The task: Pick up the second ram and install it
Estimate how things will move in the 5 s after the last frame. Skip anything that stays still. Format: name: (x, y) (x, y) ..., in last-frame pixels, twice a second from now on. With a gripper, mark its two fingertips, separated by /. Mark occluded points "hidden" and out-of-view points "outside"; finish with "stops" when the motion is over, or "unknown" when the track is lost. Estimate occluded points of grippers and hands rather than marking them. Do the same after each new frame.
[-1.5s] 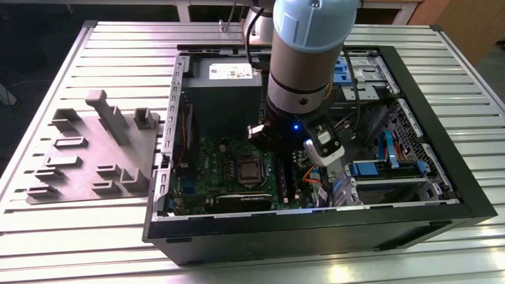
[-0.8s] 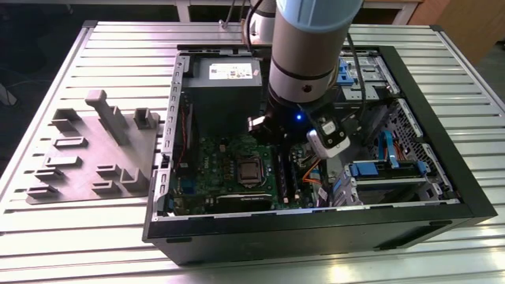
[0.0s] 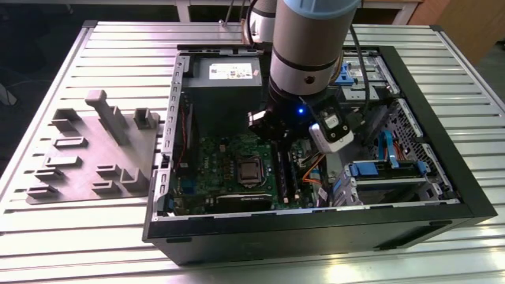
gripper: (285, 157)/(277, 157) (285, 157)/(277, 157) (281, 157)/(281, 157) (281, 157)/(281, 157) (281, 157)/(281, 157) (281, 157)/(281, 157) (280, 153)/(280, 153) (280, 150)/(280, 150) stops

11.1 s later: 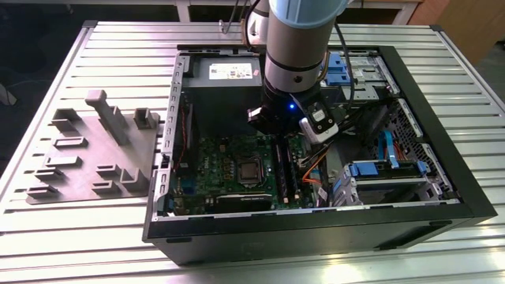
gripper: (276, 151)/(276, 151) (276, 151)/(276, 151) (277, 146)/(277, 146) (277, 146)/(277, 146) (278, 151)/(278, 151) (279, 158)/(279, 158) (281, 165)/(280, 165) (282, 171)/(281, 171) (283, 177)/(283, 177) (283, 181)/(283, 181) (283, 181)/(283, 181)

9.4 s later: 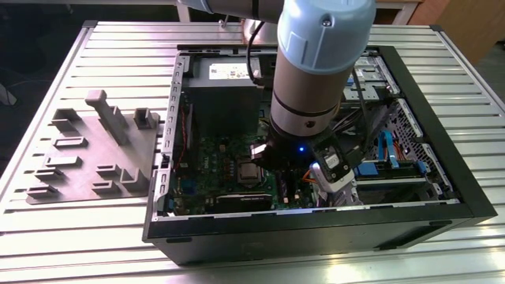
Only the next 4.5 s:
gripper: (282, 185)/(282, 185) (282, 185)/(282, 185) (282, 185)/(282, 185) (282, 186)/(282, 186) (283, 182)/(283, 182) (284, 179)/(284, 179) (283, 177)/(283, 177) (282, 170)/(282, 170) (281, 165)/(281, 165) (282, 164)/(281, 164)

